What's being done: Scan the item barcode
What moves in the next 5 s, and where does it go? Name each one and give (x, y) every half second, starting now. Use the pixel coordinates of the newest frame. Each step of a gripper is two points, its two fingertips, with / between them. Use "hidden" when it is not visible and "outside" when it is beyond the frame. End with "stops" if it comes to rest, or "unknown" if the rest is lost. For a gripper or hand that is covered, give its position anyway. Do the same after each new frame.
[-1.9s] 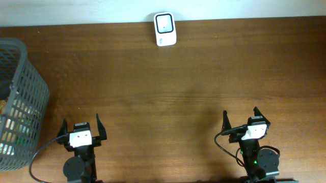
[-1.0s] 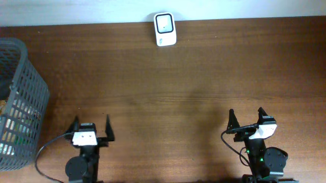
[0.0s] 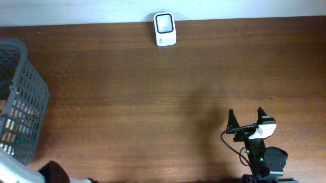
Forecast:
beige snack pouch: (10, 117) (10, 117) (10, 117) (54, 110) (98, 103) (142, 96) (142, 98) stops
small jar with green lid: (19, 138) (19, 138) (19, 138) (18, 140) (17, 143) (15, 145) (15, 145) (15, 145) hidden hidden (23, 135)
robot's left gripper: outside outside outside outside (64, 51)/(64, 51) (140, 78)/(140, 78) (132, 70)/(153, 80) outside outside/(13, 111) (3, 117)/(9, 115) outside

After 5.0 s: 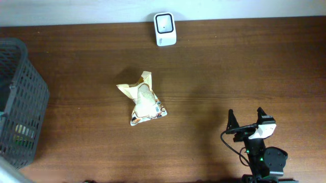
grey plastic basket: (19, 104) (19, 104) (19, 104) (19, 104) (19, 104) (19, 104) (21, 105) (25, 106) stops
white tube with gold cap: hidden hidden (162, 87) (187, 96) (191, 105) stops
small jar with green lid: (23, 135) (23, 135) (23, 135) (23, 135) (23, 135) (23, 135) (24, 137) (28, 140) (27, 140) (27, 140) hidden
robot's left gripper: outside (99, 35)/(100, 37) (152, 78)/(152, 79) (184, 88)/(184, 88) (142, 31)/(165, 45) outside outside outside/(22, 119) (7, 138)/(36, 133) (17, 141)/(35, 117) (17, 168)/(35, 143)

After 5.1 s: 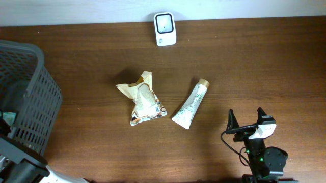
small jar with green lid: hidden hidden hidden hidden (158, 61) (164, 87) (167, 97) stops
robot's left gripper: (17, 169)/(35, 144) (16, 169)/(34, 145) (15, 165)/(30, 145) outside (163, 63)/(176, 77) (164, 84)/(175, 104) outside/(14, 58) outside outside outside outside/(10, 117)

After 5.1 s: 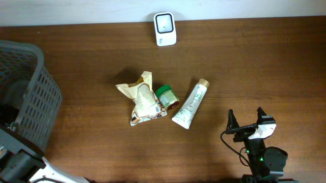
teal packet: hidden hidden hidden hidden hidden hidden (113, 89) (119, 106) stops
robot's left gripper: outside/(13, 120) outside/(10, 122) outside outside/(11, 122) (0, 134)/(2, 133) outside/(2, 79) (106, 82)/(108, 81) outside outside outside/(4, 148) (1, 161)/(2, 158)

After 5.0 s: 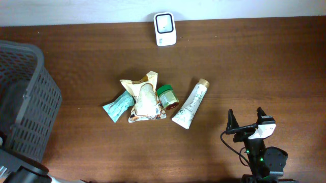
small orange packet: hidden (15, 132) (22, 128) (23, 127) (18, 122) (19, 109) (103, 90) (98, 97) (95, 104) stops
robot's left gripper: (1, 160)/(1, 159) outside (9, 135)/(19, 112) (11, 130)/(19, 109) (10, 117)/(10, 117) outside (108, 75)/(108, 75) (80, 79)/(106, 69) (44, 110)/(83, 104) (67, 111)/(102, 117) (67, 111)/(103, 117)
robot's right gripper: (232, 111)/(258, 109) (232, 111)/(258, 109) (232, 111)/(258, 109) (232, 111)/(258, 109) (232, 111)/(258, 109) (232, 111)/(258, 109) (232, 111)/(258, 109) (232, 111)/(258, 109) (232, 111)/(258, 109) (232, 111)/(258, 109) (212, 124)/(222, 120)

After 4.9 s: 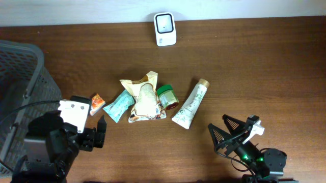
white tube with gold cap: (191, 105) (191, 105) (191, 105) (195, 103) (200, 99) (206, 96) (207, 94) (204, 86) (185, 68) (188, 66) (191, 64)
robot's right gripper: (211, 126)/(227, 116) (216, 92)/(229, 99) (194, 79)/(216, 85) (197, 86)/(215, 96) (210, 84)/(216, 86) (214, 73)/(234, 81) (212, 77)/(220, 81) (212, 58)/(218, 61) (193, 37)/(193, 39) (150, 62)/(148, 57) (193, 42)/(193, 39)

